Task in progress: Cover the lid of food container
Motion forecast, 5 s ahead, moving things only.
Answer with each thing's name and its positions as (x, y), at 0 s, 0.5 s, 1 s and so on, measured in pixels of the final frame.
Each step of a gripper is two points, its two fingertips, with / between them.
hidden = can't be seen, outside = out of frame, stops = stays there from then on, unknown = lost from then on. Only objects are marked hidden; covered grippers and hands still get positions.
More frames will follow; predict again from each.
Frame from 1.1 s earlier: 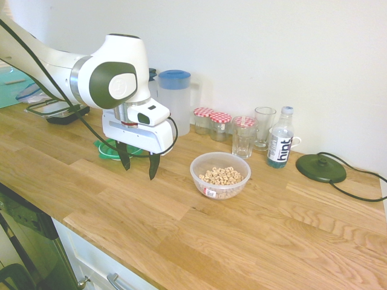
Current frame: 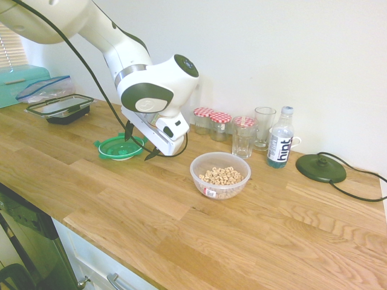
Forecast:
green plastic lid with white handle: (120, 148) (120, 148) (120, 148) (119, 147) (116, 146) (114, 144) (112, 138) (129, 128) (169, 109) (215, 89) (234, 108)
gripper: (147, 159)/(130, 141) (142, 162)/(127, 144) (136, 157)/(123, 138) (135, 158)/(124, 139) (133, 155)/(127, 144) (130, 151)/(129, 148) (128, 149)/(127, 148) (145, 123)/(144, 122) (183, 86)/(182, 86) (226, 59)/(224, 60) (261, 64)/(260, 66)

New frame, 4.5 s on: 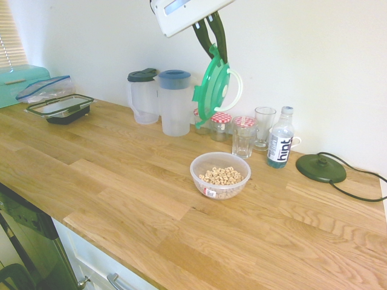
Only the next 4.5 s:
green plastic lid with white handle: (214, 88) (233, 107) (252, 126) (230, 144) (225, 148) (223, 150) (222, 153) (222, 156) (220, 160) (218, 164)
gripper: (224, 60)/(222, 61) (260, 61)/(259, 63) (243, 91)/(242, 93) (216, 114)/(216, 116) (212, 120)/(212, 122) (209, 122)/(208, 124) (208, 126)/(208, 128) (207, 129)/(207, 130) (205, 128)/(205, 135) (203, 125)/(196, 140)

